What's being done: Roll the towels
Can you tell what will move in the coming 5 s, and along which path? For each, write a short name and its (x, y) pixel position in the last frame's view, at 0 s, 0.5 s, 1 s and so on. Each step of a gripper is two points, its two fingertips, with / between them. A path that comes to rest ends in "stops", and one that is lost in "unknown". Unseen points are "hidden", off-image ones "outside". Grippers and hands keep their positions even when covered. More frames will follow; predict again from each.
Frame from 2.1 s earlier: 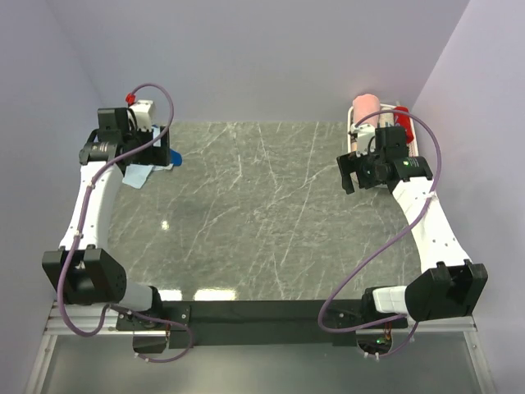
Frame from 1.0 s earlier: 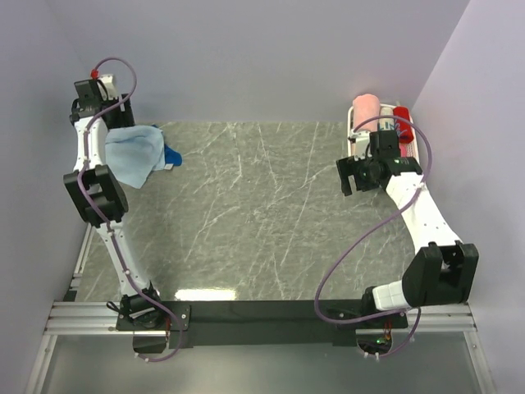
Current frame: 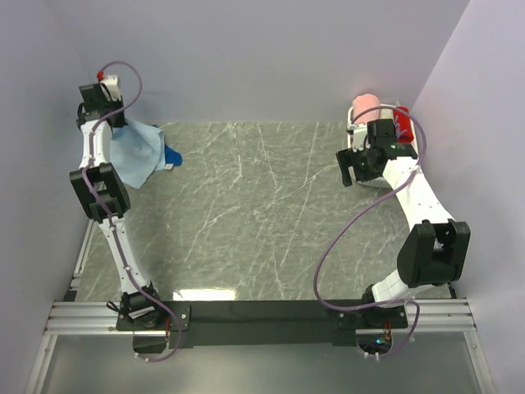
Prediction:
light blue towel: (134, 152) (196, 123) (241, 184) (235, 186) (235, 186) (235, 186) (235, 187) (237, 188) (244, 190) (249, 192) (249, 195)
robot's left gripper: (124, 119)/(124, 119) (170, 58)/(170, 58) (217, 175)/(217, 175) (163, 169)/(176, 173) (188, 179)/(200, 190) (212, 190)/(221, 207) (243, 203)/(250, 220) (246, 207)/(246, 207) (180, 177)/(180, 177) (147, 212)/(148, 216) (130, 200)/(143, 209)
robot's right gripper: (345, 182)/(368, 175) (340, 167)/(363, 160) (331, 174)/(349, 165) (305, 176)/(315, 173) (285, 183)/(294, 183) (285, 187)/(285, 187) (290, 187)/(290, 187) (296, 180)/(296, 180) (345, 155)/(345, 155) (349, 186)/(349, 186) (347, 193)/(347, 193)

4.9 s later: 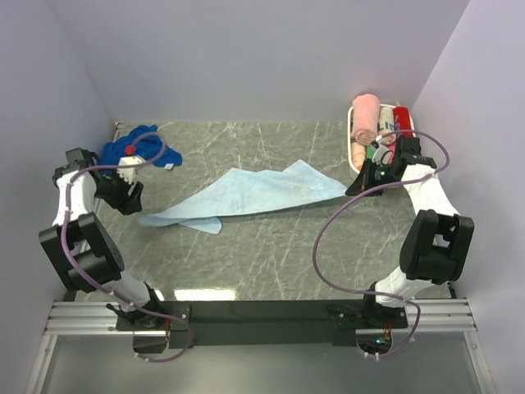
light blue towel: (249, 195) (249, 195) (249, 195) (249, 195) (227, 185) (230, 177) (233, 184) (232, 196) (232, 206) stops
robot's left gripper: (130, 198)/(142, 209) (133, 218)/(142, 222) (134, 226)/(142, 231) (142, 228)/(145, 230) (126, 177)/(126, 177) (89, 154)/(89, 154) (72, 167)/(72, 167) (125, 187)/(125, 187) (126, 161)/(136, 160) (135, 203)/(139, 203) (144, 243)/(147, 243)
robot's right gripper: (347, 193)/(347, 193) (346, 193)/(346, 193) (346, 193)/(346, 193) (345, 194)/(345, 194) (353, 160)/(353, 160) (369, 161)/(369, 161) (382, 177)/(382, 177) (343, 170)/(343, 170) (324, 154)/(337, 153) (338, 185)/(338, 185) (337, 225)/(337, 225)

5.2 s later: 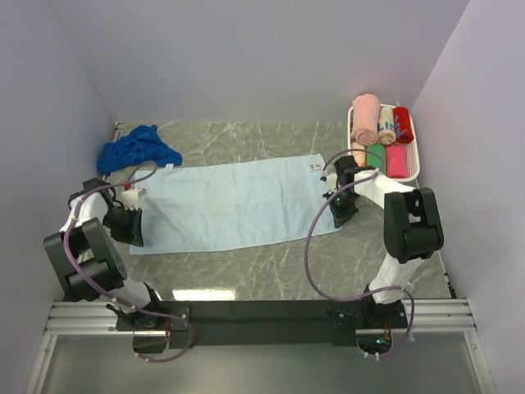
light blue towel: (232, 206) (232, 206) (233, 207) (234, 211) (235, 215) (236, 219) stops
robot's left gripper: (140, 244)/(143, 244) (139, 245)/(139, 245) (133, 250)/(133, 250) (128, 254)/(128, 254) (125, 256)/(125, 256) (114, 229)/(121, 229) (113, 180)/(123, 180) (123, 176)/(134, 176) (120, 170)/(132, 170) (120, 168)/(131, 167) (123, 165)/(131, 164)
robot's right gripper: (337, 226)/(337, 226) (336, 227)/(336, 227) (339, 229)/(339, 229) (347, 245)/(347, 245) (347, 260)/(348, 259) (338, 217)/(341, 215) (337, 183)/(340, 183) (334, 179)/(338, 178) (333, 180)/(339, 179) (334, 181)/(334, 181) (332, 179)/(332, 179)

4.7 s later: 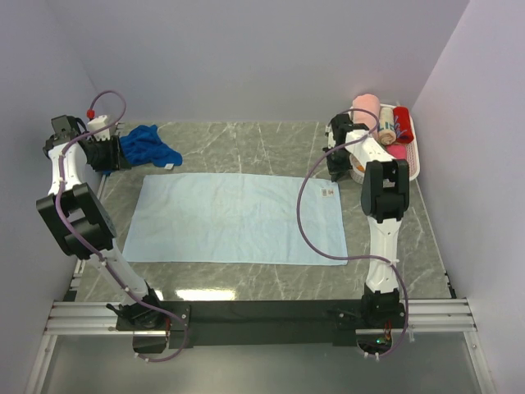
light blue towel: (236, 219) (236, 219) (236, 219) (236, 219) (236, 219) (230, 217) (226, 215) (225, 226) (226, 230) (220, 226) (222, 233)
robot's left gripper: (120, 168)/(131, 167) (137, 164)/(141, 164) (144, 172)/(148, 172) (144, 176)/(150, 176) (146, 175)/(146, 175) (133, 170)/(133, 170) (122, 163)/(122, 163) (117, 206)/(117, 206) (117, 217)/(117, 217) (100, 189)/(100, 189) (114, 247)/(114, 247)
robot's right gripper: (333, 181)/(333, 181) (331, 169)/(331, 169) (329, 171)/(329, 171) (328, 171)/(328, 171) (326, 172)/(326, 172) (316, 173)/(316, 173) (324, 171)/(324, 171) (330, 198)/(330, 198) (333, 210)/(333, 210) (332, 193)/(332, 193) (334, 235)/(334, 235)

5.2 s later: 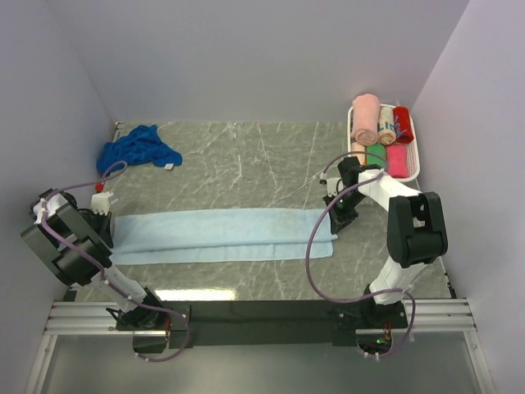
light blue towel: (223, 236) (222, 236) (222, 236) (222, 236) (222, 236) (222, 236) (222, 236) (222, 236) (214, 229) stops
robot's left gripper: (112, 245)/(112, 245) (103, 235)/(103, 235) (106, 252)/(109, 252) (91, 216)/(103, 216) (113, 212)/(124, 212) (119, 219)/(130, 218) (124, 218)/(126, 218) (123, 214)/(123, 214) (114, 197)/(114, 197) (109, 192)/(120, 191) (111, 196)/(122, 195)
robot's right gripper: (333, 232)/(333, 232) (333, 227)/(333, 227) (329, 244)/(330, 244) (326, 203)/(332, 201) (321, 206)/(327, 203) (319, 211)/(326, 208) (321, 215)/(324, 213) (326, 212)/(326, 212) (329, 197)/(329, 197) (313, 196)/(315, 194) (308, 213)/(310, 211)

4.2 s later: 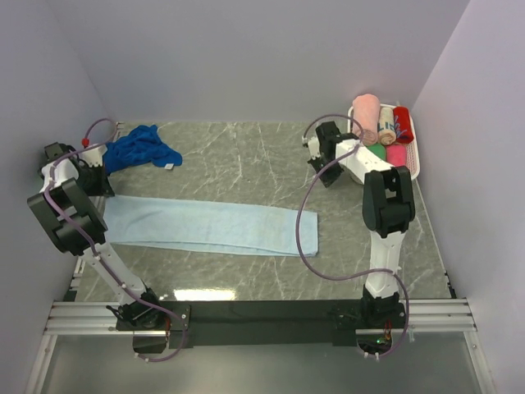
light blue towel: (211, 227) (212, 226) (213, 225) (214, 225) (224, 219) stops
robot's left gripper: (114, 194)/(114, 194) (109, 192)/(120, 191) (112, 198)/(123, 197) (112, 199)/(125, 198) (120, 193)/(127, 193) (155, 201)/(161, 204) (142, 195)/(151, 194) stops
robot's right gripper: (326, 186)/(326, 186) (311, 206)/(314, 204) (308, 214)/(309, 213) (314, 210)/(314, 210) (317, 191)/(319, 190) (280, 194)/(280, 193) (240, 234)/(241, 230) (237, 234)/(238, 228) (237, 235)/(238, 232) (236, 231)/(236, 231) (237, 236)/(237, 236)

